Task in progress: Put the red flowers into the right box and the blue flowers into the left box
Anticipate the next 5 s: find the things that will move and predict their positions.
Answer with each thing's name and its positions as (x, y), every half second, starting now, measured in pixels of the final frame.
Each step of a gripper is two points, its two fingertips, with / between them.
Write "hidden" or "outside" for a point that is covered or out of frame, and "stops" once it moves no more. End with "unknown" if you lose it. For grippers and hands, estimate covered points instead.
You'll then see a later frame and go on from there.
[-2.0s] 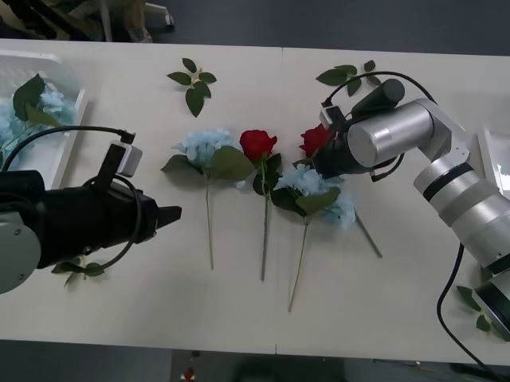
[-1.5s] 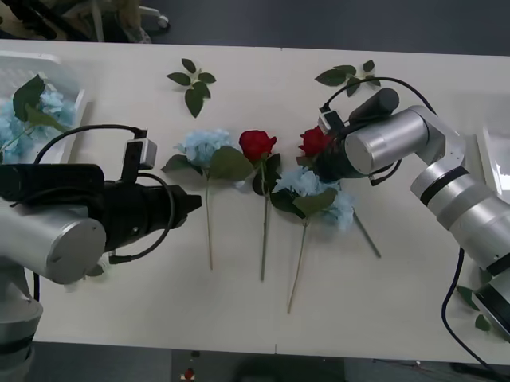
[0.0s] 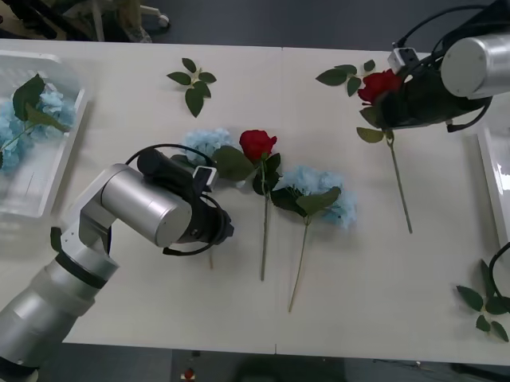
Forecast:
red rose: (386, 134) hidden hidden hidden hidden (505, 138) (505, 142) stops
blue hydrangea: (209, 178) (209, 178) (209, 178) (217, 178) (206, 169) (166, 125) (60, 90) (14, 113) (16, 143) (20, 148) (20, 148)
robot's left gripper: (230, 230)/(198, 223) (230, 228)/(200, 220) (221, 233)/(195, 226) (207, 231)/(206, 230) (193, 226)/(193, 226) (150, 193)/(150, 193) (28, 159)/(28, 159) outside outside outside (52, 141)/(18, 128)
robot's right gripper: (385, 119)/(385, 119) (501, 108)/(502, 108) outside outside outside outside outside outside (471, 165)/outside (402, 203)/(443, 200) (350, 235)/(395, 224)

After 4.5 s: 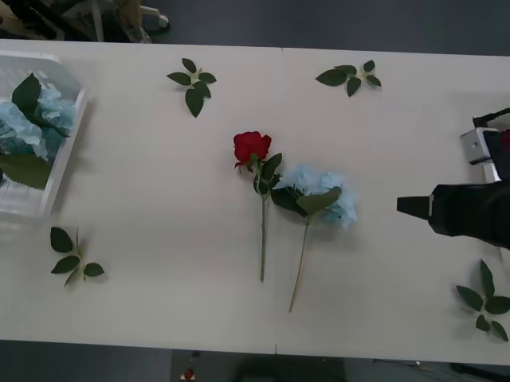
blue hydrangea: (312, 217) (312, 217) (312, 217) (312, 217) (312, 217) (311, 218) (311, 219) (310, 220) (307, 214) (308, 203) (323, 174)
robot's left gripper: outside (52, 141)/(18, 128) (117, 128)/(85, 130) (171, 163)/(140, 157) (206, 189)/(175, 177) (208, 189)/(178, 178) (211, 191)/(181, 179) (234, 196)/(203, 182) (249, 208)/(219, 192) (246, 196)/(215, 183) (220, 155)/(195, 144)
robot's right gripper: (402, 203)/(443, 200) (350, 235)/(395, 224) (310, 236)/(354, 224) (291, 243)/(334, 238) (277, 243)/(320, 241) (273, 231)/(314, 232) (277, 231)/(316, 234) (276, 230)/(305, 233) (292, 231)/(292, 231) (299, 218)/(300, 218) (316, 190)/(316, 190)

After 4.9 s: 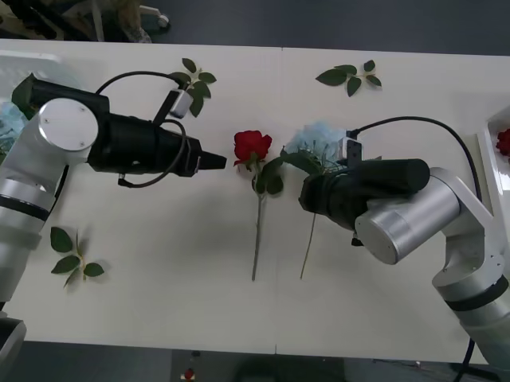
blue hydrangea: (320, 177) (333, 161) (333, 137) (318, 111) (275, 85) (238, 70) (227, 66) (229, 64) (231, 62) (192, 56) (103, 57)
robot's left gripper: (223, 162)/(197, 152) (199, 151)/(184, 136) (188, 168)/(176, 133) (197, 159)/(186, 125) (234, 164)/(224, 136) (253, 184)/(242, 155) (252, 171)/(249, 165) (251, 166)/(250, 166) (251, 165)/(251, 165) (229, 147)/(229, 146) (131, 128)/(131, 128)
robot's right gripper: (313, 194)/(314, 195) (322, 183)/(322, 183) (316, 158)/(317, 158) (306, 146)/(306, 146) (249, 117)/(249, 117) (217, 98)/(217, 98) (213, 98)/(213, 98) (209, 98)/(220, 98) (211, 94)/(247, 95) (206, 90)/(240, 94) (231, 99)/(260, 103)

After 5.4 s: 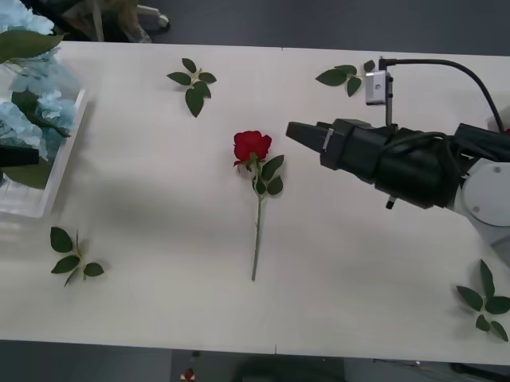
blue hydrangea: (20, 148) (20, 148) (20, 148) (22, 149) (25, 152) (25, 152) (27, 150) (29, 148) stops
blue hydrangea: (24, 60) hidden (3, 174) (3, 171) (4, 169) stops
robot's left gripper: (34, 157)/(34, 157) outside outside outside outside outside (4, 204)/outside (26, 162)/(15, 149) (145, 145)/(126, 141) (217, 182)/(189, 170) (247, 198)/(210, 184)
robot's right gripper: (292, 128)/(317, 128) (367, 151)/(389, 151) (427, 162)/(450, 163) (411, 169)/(435, 164) (395, 178)/(418, 172) stops

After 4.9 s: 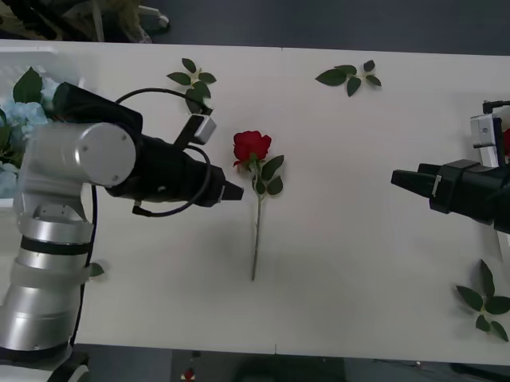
red rose: (258, 186) (258, 186) (258, 186) (258, 186) (261, 187) (267, 189) (272, 190) (269, 189) (267, 188) stops
robot's left gripper: (239, 193)/(203, 181) (271, 194)/(234, 180) (277, 201)/(242, 184) (280, 210)/(247, 192) (286, 219)/(252, 199) (269, 209)/(261, 205) (264, 207)/(263, 206) (257, 206)/(249, 201) (271, 206)/(242, 186) (278, 204)/(257, 181) (276, 204)/(258, 185)

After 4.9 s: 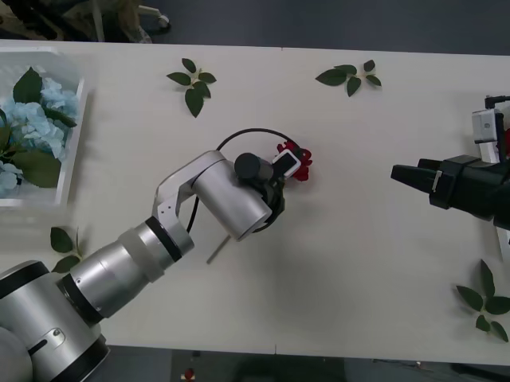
red rose: (268, 189) (257, 172) (247, 155) (239, 131) (251, 85) (280, 55) (287, 48) (287, 48) (287, 48) (287, 48) (292, 46)
robot's left gripper: (276, 202)/(258, 183) (269, 197)/(264, 192) (259, 191)/(259, 190) (235, 139)/(235, 139) (260, 92)/(260, 92) (290, 52)/(289, 52) (296, 43)/(296, 42) stops
robot's right gripper: (395, 169)/(418, 164) (395, 169)/(418, 164) (395, 169)/(418, 164) (395, 169)/(418, 163) (394, 165)/(414, 161) (381, 182)/(399, 172) (337, 205)/(358, 184) (292, 183)/(318, 160) (249, 167)/(276, 147) (251, 150)/(267, 139) (259, 143)/(259, 143)

